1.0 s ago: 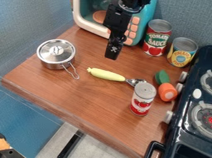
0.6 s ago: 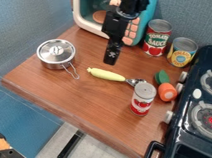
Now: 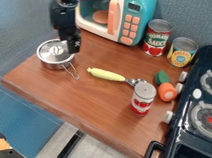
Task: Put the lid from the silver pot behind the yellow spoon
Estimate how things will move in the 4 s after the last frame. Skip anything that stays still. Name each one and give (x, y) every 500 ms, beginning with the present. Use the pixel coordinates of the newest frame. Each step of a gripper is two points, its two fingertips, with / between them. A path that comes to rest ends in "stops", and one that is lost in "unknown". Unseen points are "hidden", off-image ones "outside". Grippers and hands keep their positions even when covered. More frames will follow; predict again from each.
silver pot lid: (56, 51) (56, 51) (56, 51) (56, 51) (58, 45) (64, 41) (87, 48) (109, 56) (123, 62)
black robot gripper: (74, 53)/(64, 40) (66, 46)/(52, 34) (63, 52)/(48, 42) (59, 55)/(51, 49) (59, 48)/(55, 43) (64, 43)/(61, 39) (86, 50)/(85, 45) (108, 57)/(109, 52) (122, 63)/(123, 58)

